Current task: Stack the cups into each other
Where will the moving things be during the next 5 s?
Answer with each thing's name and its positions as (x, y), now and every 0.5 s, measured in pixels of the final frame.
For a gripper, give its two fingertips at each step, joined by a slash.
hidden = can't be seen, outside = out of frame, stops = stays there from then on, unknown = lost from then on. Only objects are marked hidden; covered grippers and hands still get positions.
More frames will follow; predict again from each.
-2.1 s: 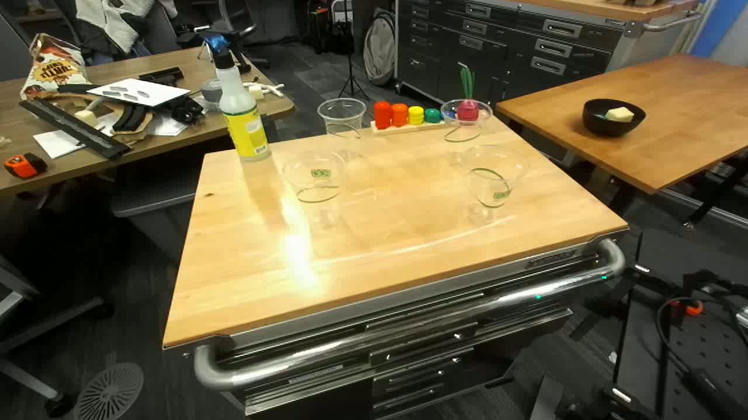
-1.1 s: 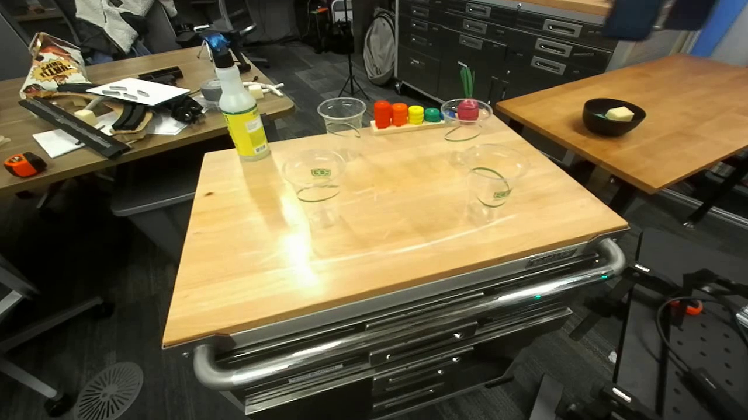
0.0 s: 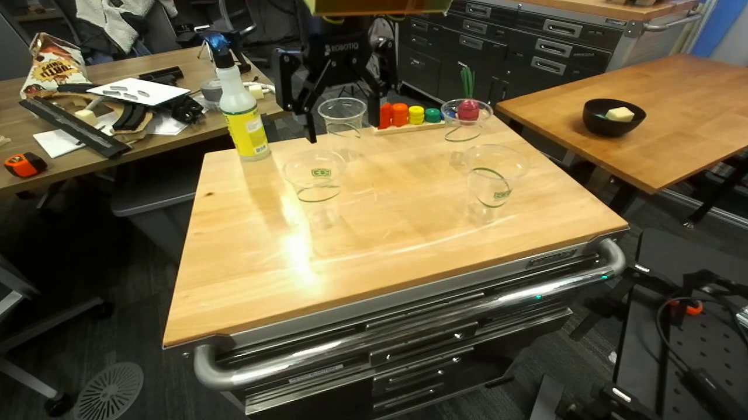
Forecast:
clear plastic cup: (318, 186) (318, 186) (317, 186) (313, 188) (299, 128) (302, 42) (324, 27) (329, 58) (333, 75) (338, 91) (342, 112)
gripper: (372, 127)/(315, 143) (374, 144)/(324, 161) (359, 165)/(337, 173) (341, 175)/(337, 176) (327, 139)/(323, 139) outside (351, 2)/(347, 1) (350, 46)/(347, 45) (357, 56)/(354, 55) (360, 76)/(356, 75) (366, 84)/(359, 83)

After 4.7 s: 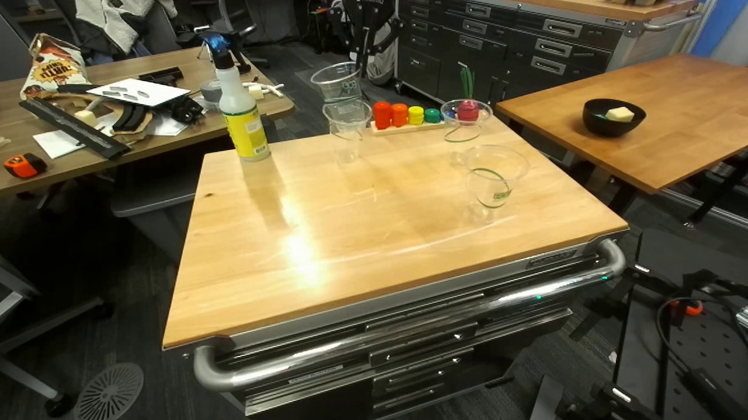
clear plastic cup: (341, 98) (342, 124) (342, 126) (342, 126) (342, 126) (342, 125) (340, 124) (336, 90) (333, 17) (398, 19) (474, 33)
clear plastic cup: (347, 129) (343, 129) (342, 129) (342, 129) (342, 129) (342, 129) (340, 128) (337, 94) (334, 20) (398, 23) (473, 38)
gripper: (362, 80)/(359, 80) (372, 85)/(352, 82) (397, 91)/(352, 90) (393, 103)/(346, 105) (393, 101)/(349, 107) (379, 114)/(358, 117) (361, 117)/(358, 117) (349, 92)/(344, 92) outside outside (521, 4)/(516, 3)

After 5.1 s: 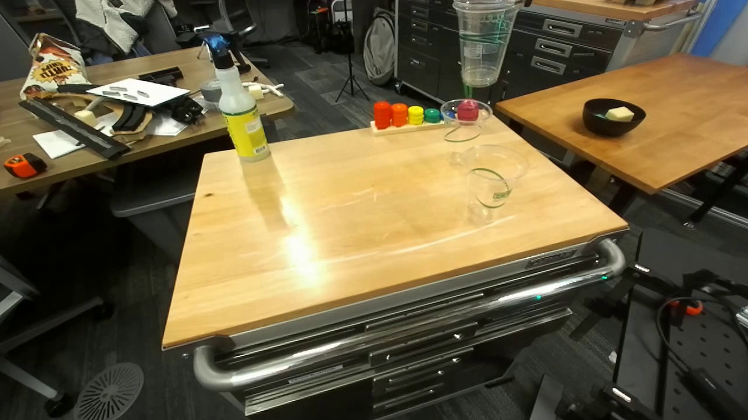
clear plastic cup: (484, 35) (476, 48) (467, 61) (467, 83) (468, 106) (469, 125) (469, 125) (466, 124) (464, 124) (461, 118) (458, 93)
clear plastic cup: (483, 40) (474, 53) (466, 66) (466, 87) (467, 110) (467, 128) (467, 128) (465, 128) (463, 128) (461, 122) (458, 96)
clear plastic cup: (464, 131) (464, 131) (464, 131) (465, 131) (466, 131) (467, 132) (467, 132) (465, 131) (462, 131) (460, 126) (457, 100)
gripper: (525, 10)/(520, 9) (514, 38)/(509, 36) (501, 52)/(497, 51) (497, 69)/(493, 67) (499, 86)/(492, 83) (524, 97)/(487, 86) (533, 101)/(483, 90) (515, 110)/(472, 103) (499, 115)/(484, 113) (491, 116)/(487, 115) (487, 109)/(483, 108)

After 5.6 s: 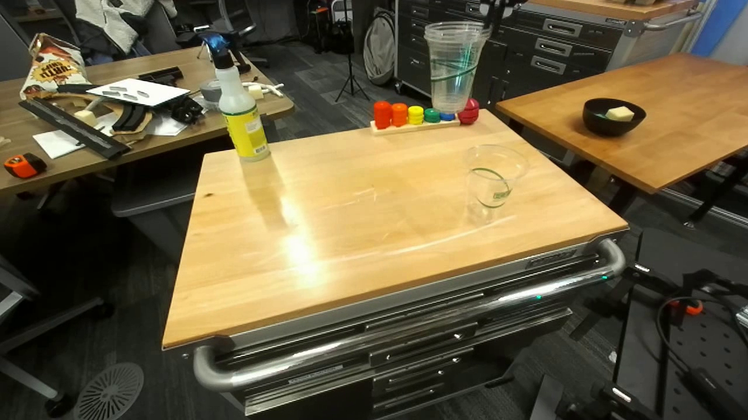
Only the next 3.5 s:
clear plastic cup: (453, 62) (488, 70) (507, 83) (505, 103) (503, 122) (496, 139) (491, 160) (491, 175)
clear plastic cup: (453, 65) (488, 74) (507, 87) (504, 107) (502, 127) (495, 144) (490, 164) (491, 178)
clear plastic cup: (453, 70) (487, 79) (506, 92) (503, 112) (501, 132) (494, 148) (490, 168) (490, 182)
gripper: (492, 40)/(487, 39) (537, 15)/(531, 15) (551, 62)/(545, 62) (537, 98)/(531, 98) (557, 113)/(551, 112) (536, 116)/(531, 115) (537, 134)/(523, 133) (565, 119)/(513, 116)

